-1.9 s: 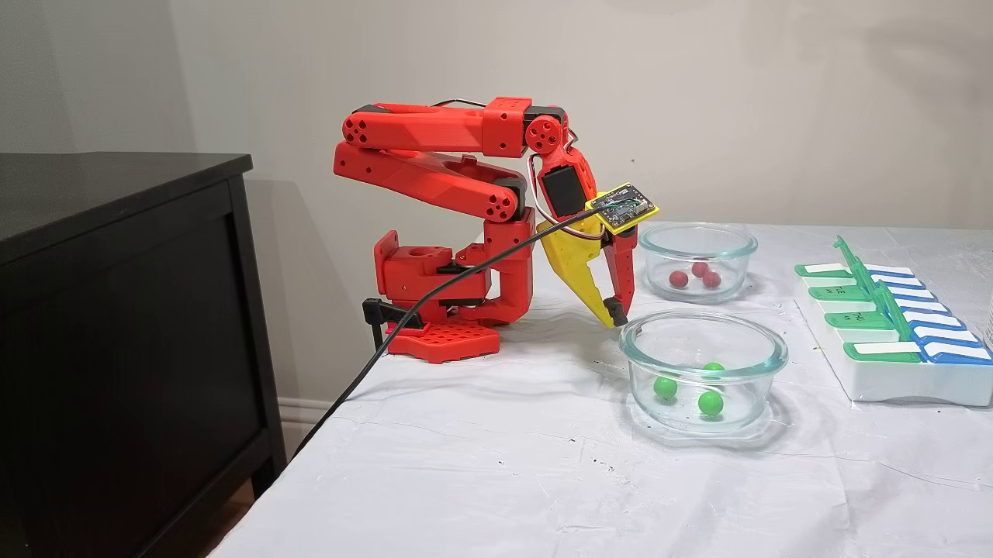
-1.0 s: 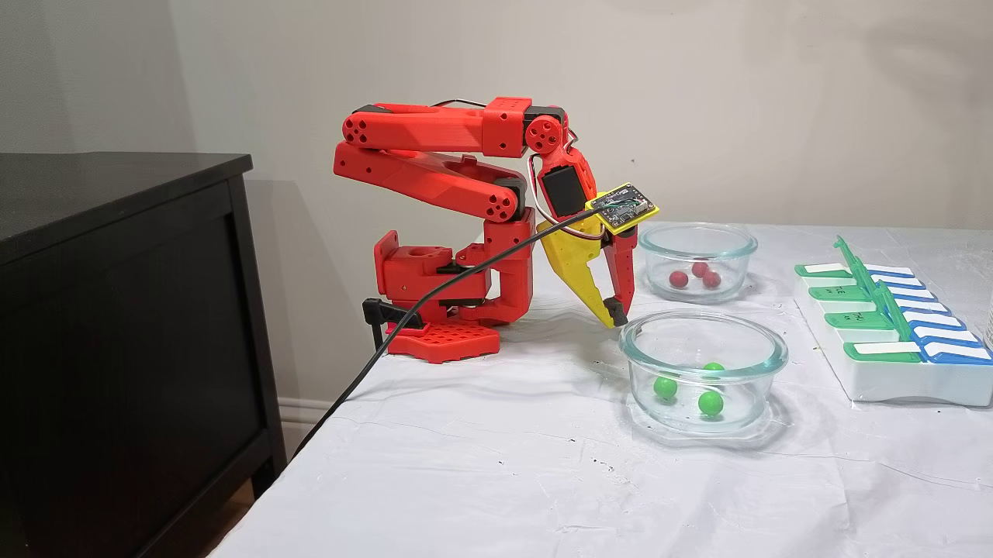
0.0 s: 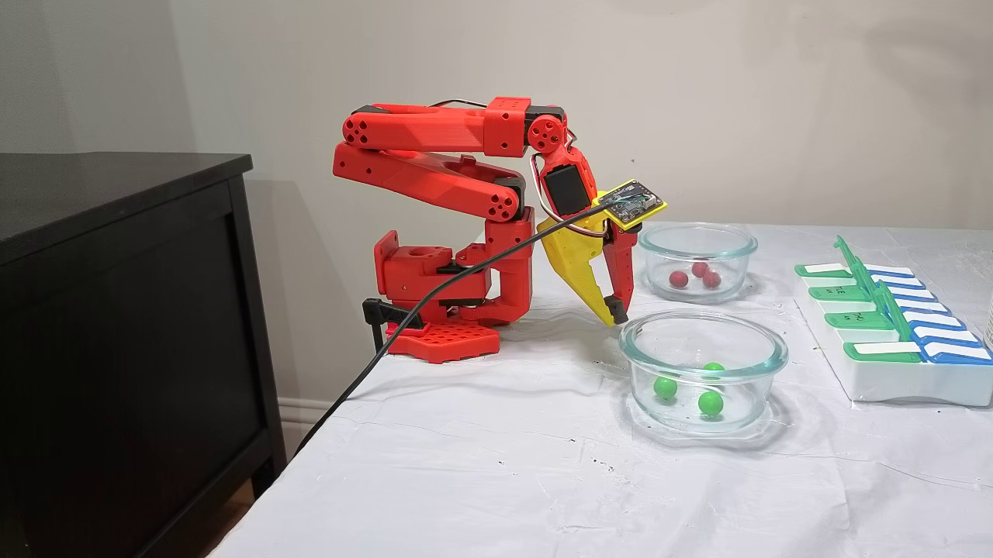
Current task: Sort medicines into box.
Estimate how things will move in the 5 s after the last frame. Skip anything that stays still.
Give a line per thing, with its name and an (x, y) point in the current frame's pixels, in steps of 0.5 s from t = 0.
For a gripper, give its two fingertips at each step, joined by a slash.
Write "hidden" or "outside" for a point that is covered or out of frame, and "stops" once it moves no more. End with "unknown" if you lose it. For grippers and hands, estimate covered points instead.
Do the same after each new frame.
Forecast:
yellow and red gripper: (611, 325)/(624, 321) (611, 325)/(624, 321) (621, 307)/(632, 301) (635, 250)/(646, 242) (648, 154)/(658, 145) (665, 208)/(676, 202) (680, 241)/(691, 238) (681, 242)/(696, 237) (682, 249)/(699, 242) (683, 258)/(701, 251) (686, 266)/(705, 256)

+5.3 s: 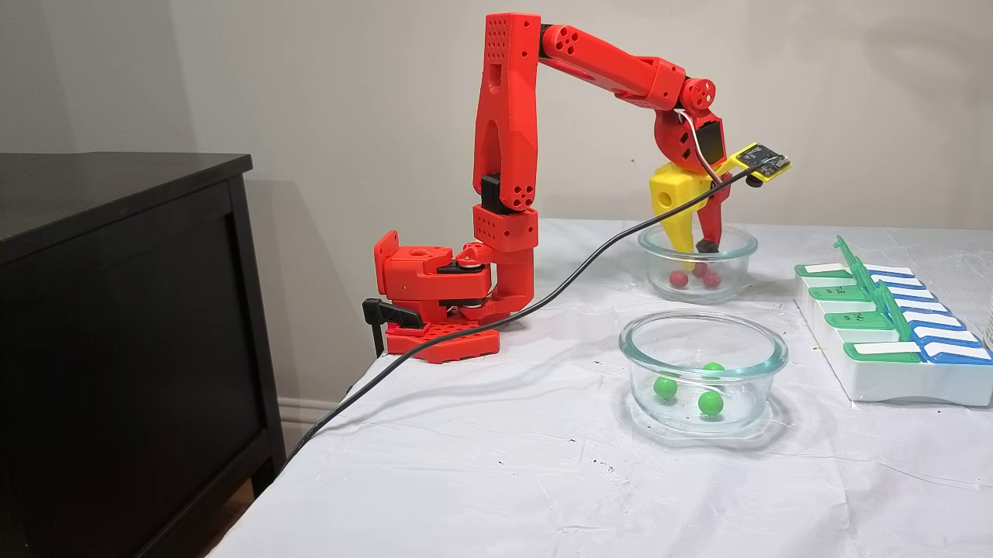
red ball: (700, 270) (700, 270) (700, 270) (702, 259) (708, 231) (779, 203) (801, 257) (808, 260) (815, 263) (822, 281) hidden
yellow and red gripper: (689, 270)/(709, 257) (690, 274)/(711, 264) (690, 279)/(710, 271) (693, 267)/(710, 259) (698, 239)/(717, 231) (768, 214)/(796, 203) (788, 267)/(818, 259) (796, 271)/(825, 261) (804, 275)/(832, 263) (810, 282)/(842, 267) (792, 280)/(818, 269)

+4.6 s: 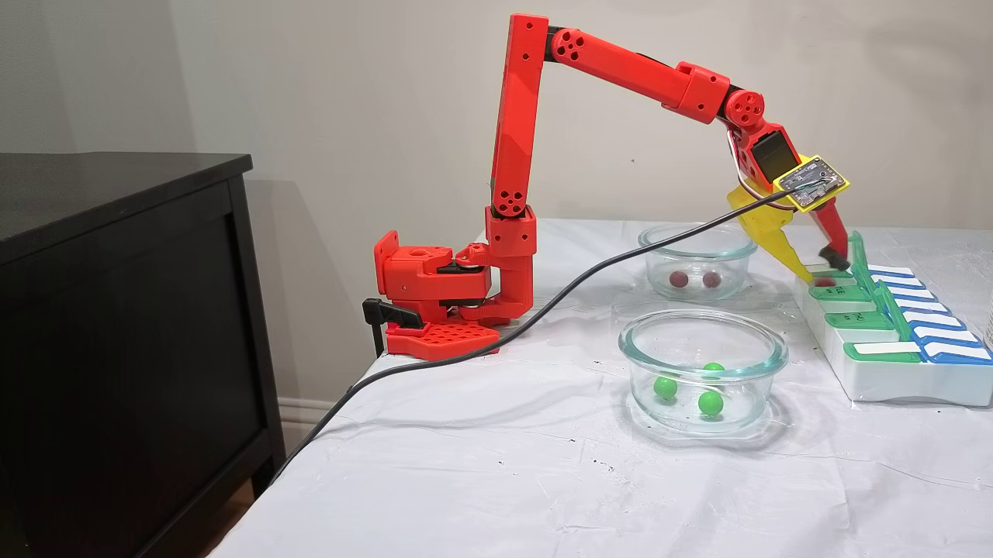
yellow and red gripper: (811, 284)/(846, 267) (787, 279)/(811, 270) (728, 267)/(746, 260) (669, 254)/(680, 251) (670, 267)/(689, 259) (675, 271)/(698, 260) (670, 276)/(696, 267) (673, 283)/(695, 274) (677, 288)/(695, 279) stops

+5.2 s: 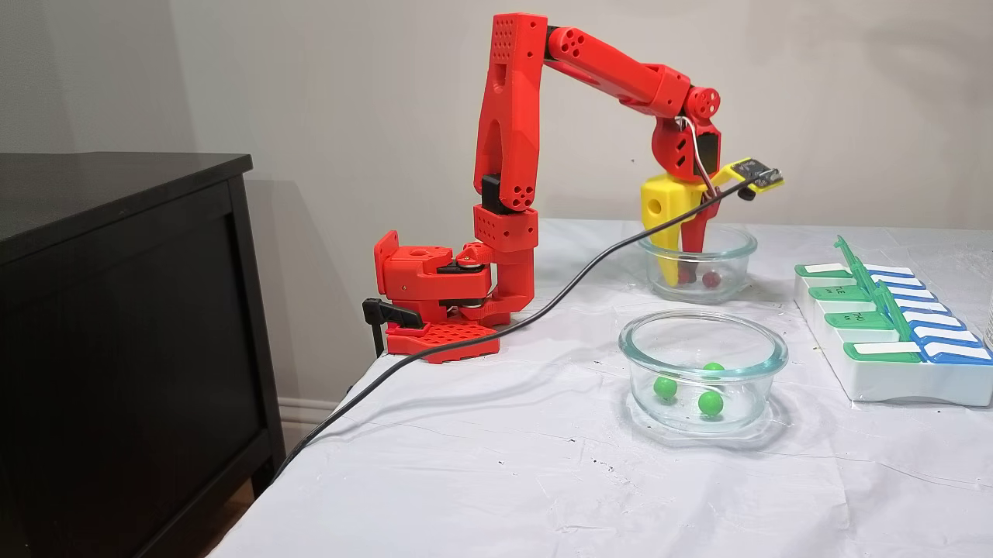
red ball: (680, 277) (737, 200) (799, 228) (815, 271) (839, 291) (833, 297) hidden hidden hidden hidden hidden
yellow and red gripper: (673, 287)/(687, 281) (728, 212)/(749, 203) (788, 242)/(818, 231) (804, 285)/(833, 277) (830, 307)/(858, 298) (816, 305)/(850, 294) (784, 286)/(816, 276) (742, 256)/(763, 249) (700, 226)/(711, 222) (686, 252)/(701, 244) (681, 272)/(698, 260)

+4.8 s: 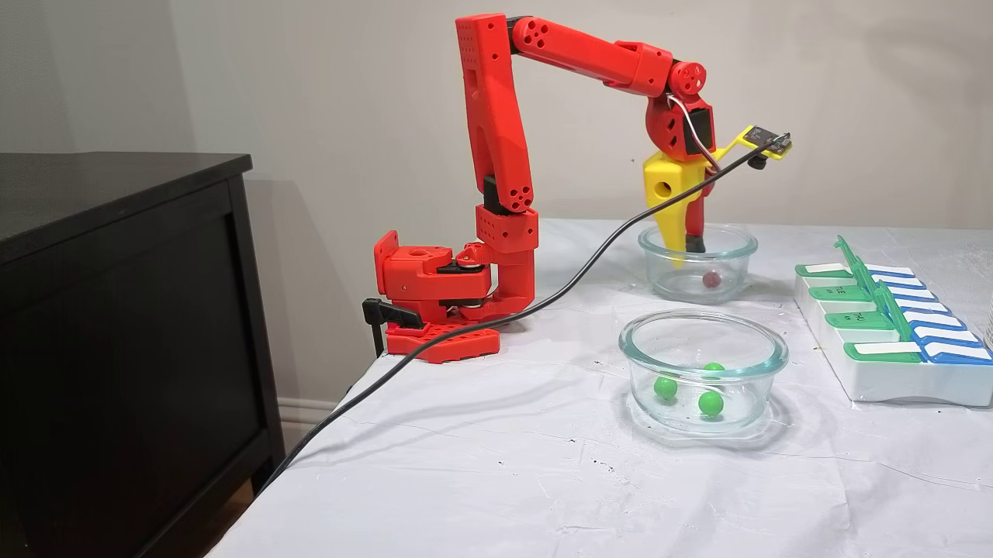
red ball: (711, 279) (711, 279) (711, 279) (711, 279) (713, 278) (711, 277) (692, 275) (673, 273) stops
yellow and red gripper: (678, 268)/(695, 257) (684, 277)/(701, 263) (692, 290)/(709, 276) (700, 290)/(714, 276) (708, 291)/(719, 277) (711, 290)/(721, 276) (699, 283)/(712, 271) (687, 276)/(703, 266) (671, 274)/(690, 264) (665, 281)/(680, 271) (664, 285)/(677, 277)

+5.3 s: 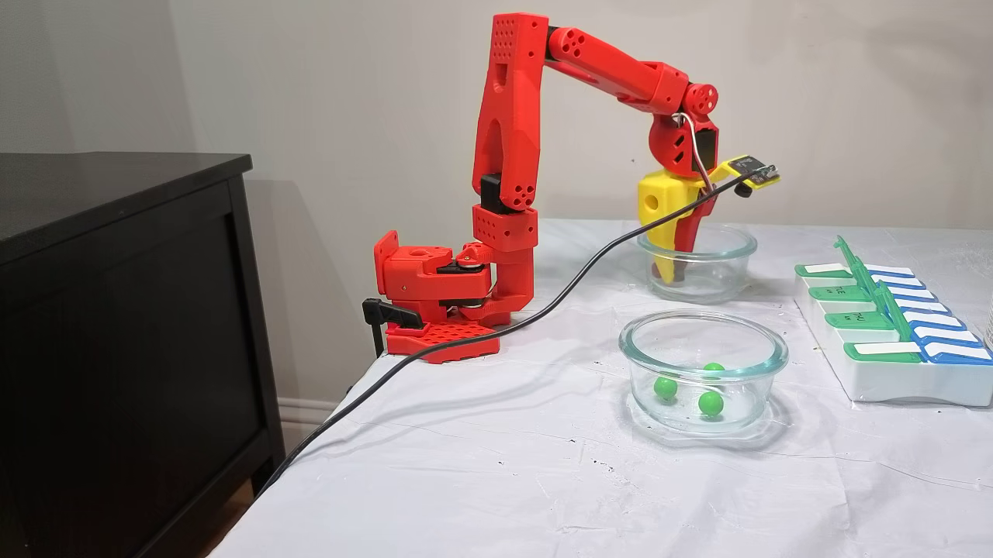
red ball: (672, 271) (671, 270) (670, 270) (669, 270) (666, 270) (663, 271) (661, 271) (668, 269) (708, 248) (757, 243) (802, 259)
yellow and red gripper: (667, 284)/(680, 277) (671, 283)/(687, 276) (673, 282)/(694, 273) (671, 281)/(695, 271) (664, 280)/(687, 271) (657, 278)/(680, 271) (652, 277)/(673, 271) (659, 277)/(677, 270) (699, 255)/(716, 248) (747, 252)/(768, 243) (790, 270)/(817, 258)

